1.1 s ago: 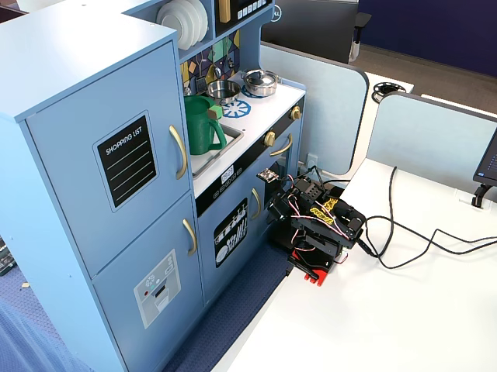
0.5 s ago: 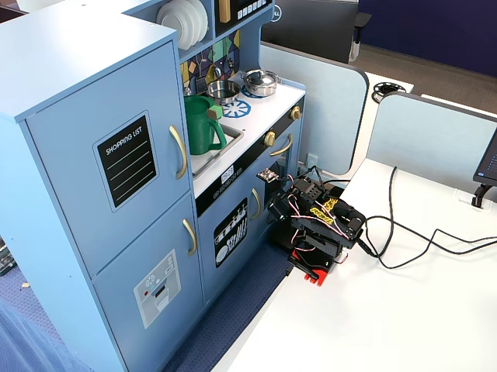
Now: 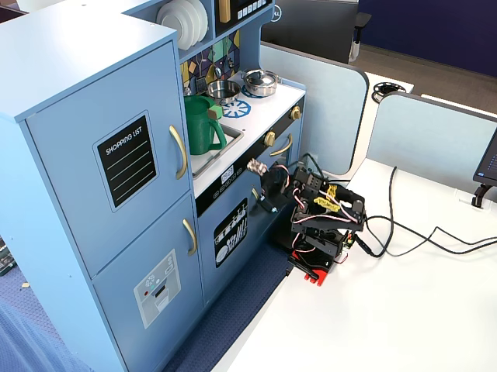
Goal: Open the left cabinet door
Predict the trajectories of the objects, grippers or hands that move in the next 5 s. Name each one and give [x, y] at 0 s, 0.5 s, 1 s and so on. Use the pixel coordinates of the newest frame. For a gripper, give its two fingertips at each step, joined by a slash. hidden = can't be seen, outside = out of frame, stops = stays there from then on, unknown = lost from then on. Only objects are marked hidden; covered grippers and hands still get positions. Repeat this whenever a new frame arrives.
blue cabinet door with shopping list: [119, 154] [119, 154] [119, 154] [130, 160] [133, 162] [137, 165] [142, 171] [148, 181] [151, 188] stops
black robot gripper: [249, 214]/[252, 217] [203, 167]/[200, 180] [186, 152]/[186, 172] [182, 172]/[189, 199] [203, 156]/[209, 180] [212, 151]/[218, 174] [203, 164]/[209, 187] [209, 168]/[214, 189] [236, 190]/[240, 202] [263, 224]/[266, 228] [264, 222]/[267, 225]

